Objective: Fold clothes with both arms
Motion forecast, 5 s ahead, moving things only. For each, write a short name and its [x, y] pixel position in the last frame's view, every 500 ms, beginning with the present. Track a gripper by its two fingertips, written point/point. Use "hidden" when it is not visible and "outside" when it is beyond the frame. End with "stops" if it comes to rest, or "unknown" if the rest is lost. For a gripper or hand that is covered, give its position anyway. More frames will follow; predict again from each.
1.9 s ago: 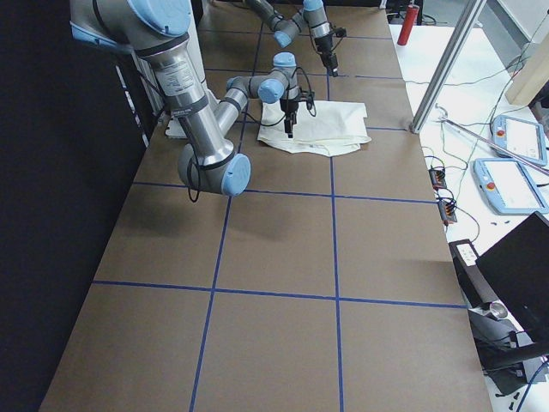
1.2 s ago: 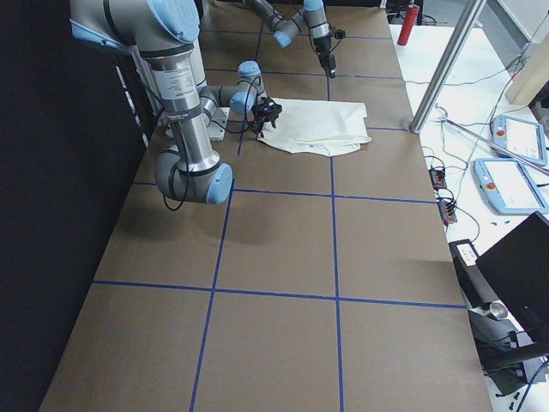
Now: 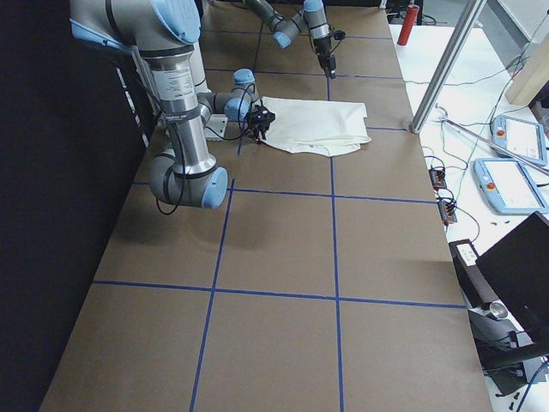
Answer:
cream white garment: [313, 125] [312, 126] [311, 127] [311, 128] [311, 128] [310, 128] [306, 127] [300, 125] [286, 122] [293, 123] [301, 125]
robot's left gripper: [329, 78]/[334, 79] [327, 78]/[332, 79] [293, 84]/[298, 85] [267, 95]/[272, 97] [261, 99]/[265, 101] [259, 101]/[262, 102] [260, 102]/[260, 102] [252, 89]/[253, 89] [245, 82]/[245, 82] [287, 83]/[288, 83] [310, 88]/[310, 88]
robot's right gripper: [265, 140]/[259, 143] [262, 138]/[261, 138] [260, 138]/[259, 139] [259, 138]/[259, 139] [259, 138]/[259, 139] [259, 138]/[259, 138] [259, 138]/[259, 138] [245, 130]/[245, 130] [239, 124]/[239, 124] [274, 120]/[274, 120] [300, 127]/[300, 128]

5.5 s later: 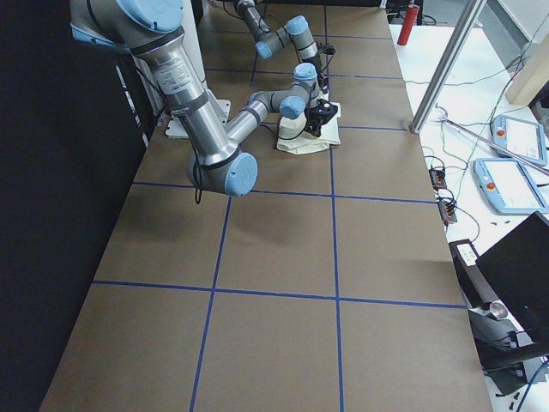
robot's left gripper: [326, 94]/[326, 94] [334, 96]/[335, 96] [335, 92]/[337, 93] [327, 93]/[327, 93] [315, 100]/[315, 100] [295, 102]/[295, 102] [289, 96]/[289, 96] [307, 90]/[307, 90] [325, 98]/[325, 98] [332, 100]/[333, 100] [335, 101]/[336, 102]
robot's right gripper: [318, 136]/[318, 136] [329, 140]/[329, 141] [331, 144]/[331, 144] [332, 143]/[331, 144] stops

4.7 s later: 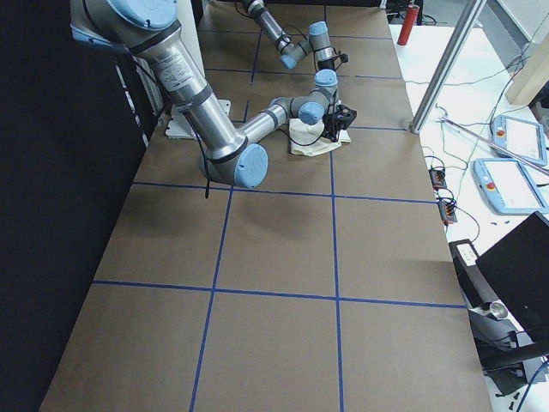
robot's left gripper: [334, 100]/[335, 101] [336, 102]/[337, 102] [338, 103]/[339, 104] [341, 100]/[342, 100] [343, 94]/[343, 94] [342, 94]/[342, 94] [344, 95]/[344, 95] [347, 88]/[349, 90] stops
robot's right gripper: [334, 141]/[334, 141] [334, 141]/[334, 141] [334, 141]/[334, 141] [336, 139]/[336, 139] [339, 135]/[339, 136] [341, 135]/[341, 135] [343, 134]/[341, 137] [344, 120]/[336, 134] [327, 125]/[322, 134] [335, 137]/[335, 137] [352, 145]/[352, 145]

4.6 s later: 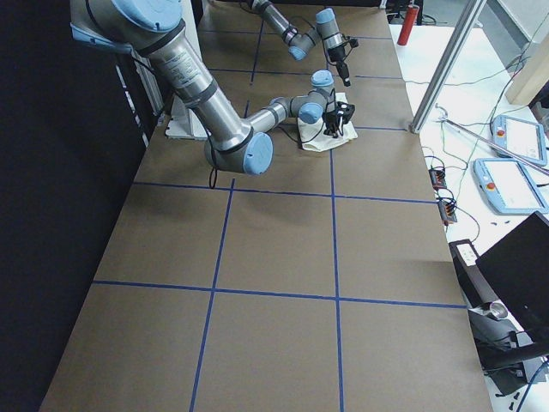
robot's left gripper: [347, 87]/[349, 87] [347, 87]/[349, 87] [345, 75]/[346, 76] [349, 39]/[349, 41] outside/[350, 2] outside outside stops
robot's right gripper: [336, 138]/[336, 138] [355, 146]/[355, 146] [369, 176]/[369, 176] [376, 232]/[376, 232] [366, 253]/[366, 253] [334, 257]/[334, 270] [326, 253]/[325, 281] [315, 258]/[314, 286] [302, 251]/[301, 280] [300, 244]/[299, 273] [300, 243]/[299, 272]

